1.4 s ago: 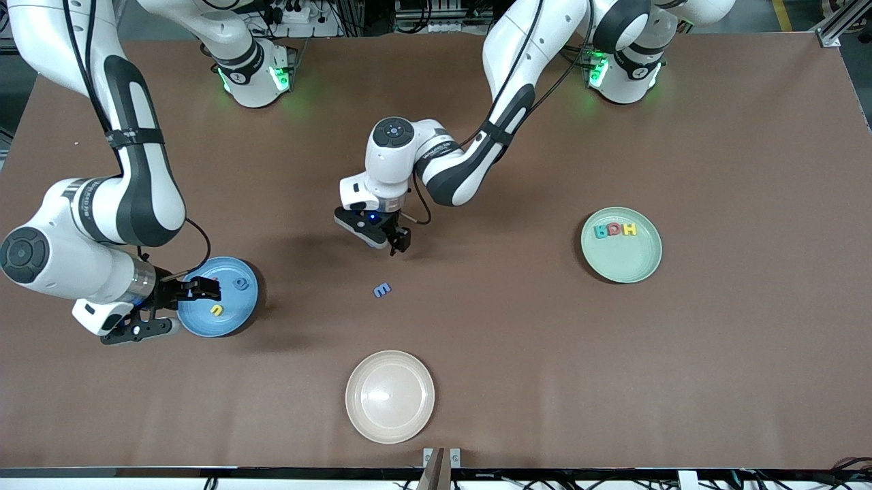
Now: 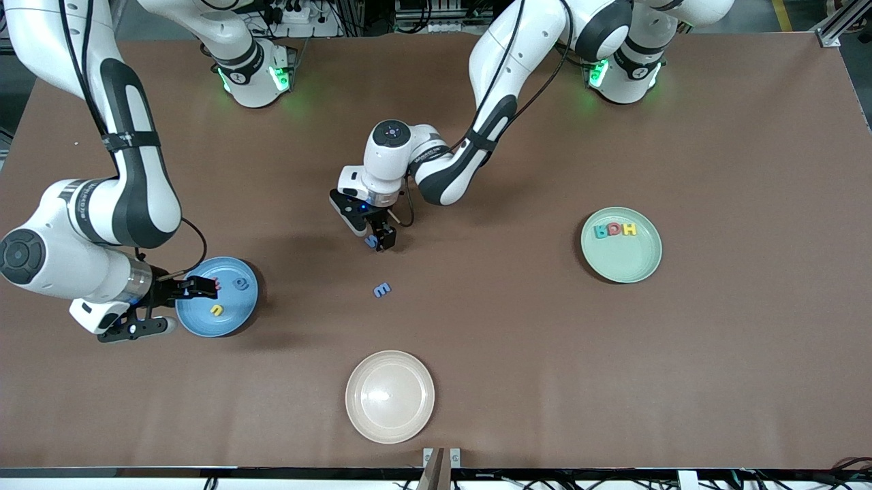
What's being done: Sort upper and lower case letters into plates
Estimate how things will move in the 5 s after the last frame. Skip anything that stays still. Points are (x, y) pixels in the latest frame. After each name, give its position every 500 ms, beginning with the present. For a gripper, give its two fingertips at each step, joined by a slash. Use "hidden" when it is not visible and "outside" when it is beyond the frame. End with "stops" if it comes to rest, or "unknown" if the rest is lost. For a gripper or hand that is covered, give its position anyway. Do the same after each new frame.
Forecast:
robot's left gripper: (359, 224)/(379, 248) (363, 229)/(378, 248) (365, 235)/(374, 246) (365, 236)/(372, 245) (368, 235)/(376, 244) (385, 239)/(394, 247) (440, 253)/(451, 261) (524, 276)/(537, 285) (582, 266)/(595, 275) (608, 238)/(620, 246) (601, 219)/(612, 226)
robot's right gripper: (176, 302)/(215, 295) (176, 302)/(215, 294) (176, 302)/(215, 294) (177, 302)/(216, 294) (180, 303)/(219, 296) (224, 300)/(262, 305) (278, 285)/(309, 305) (339, 273)/(361, 300) (360, 272)/(378, 301) (365, 276)/(383, 305) (366, 277)/(383, 306)

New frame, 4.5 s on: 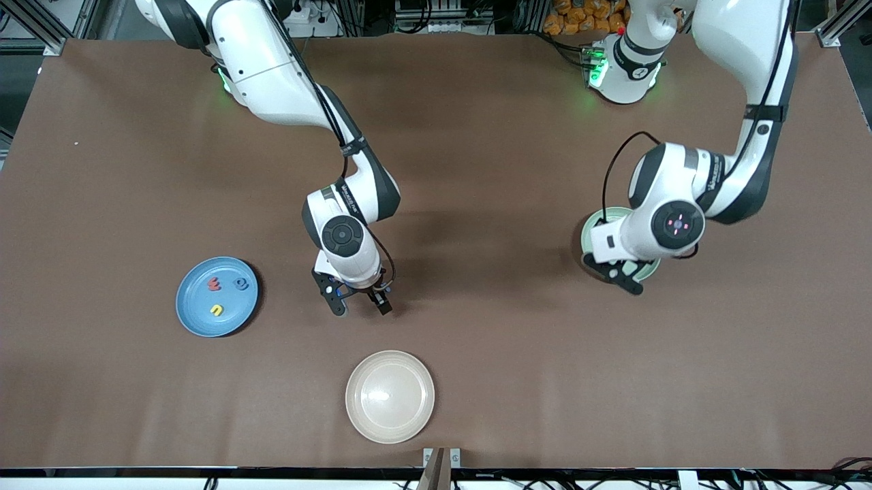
robot's left gripper: (607, 241)/(620, 248) (601, 220)/(613, 226) (600, 217)/(611, 224) (595, 215)/(618, 227) (596, 221)/(629, 237) (599, 232)/(637, 244) (602, 227)/(647, 235) (613, 217)/(662, 223) (654, 205)/(707, 209) (712, 178)/(770, 179) (721, 181)/(778, 177)
robot's right gripper: (365, 276)/(383, 305) (366, 277)/(383, 306) (368, 276)/(386, 305) (374, 282)/(386, 303) (380, 291)/(385, 299) (341, 298)/(348, 306) (263, 301)/(273, 307) (205, 298)/(224, 305) (180, 284)/(220, 289) (122, 247)/(168, 241) (63, 203)/(117, 197)

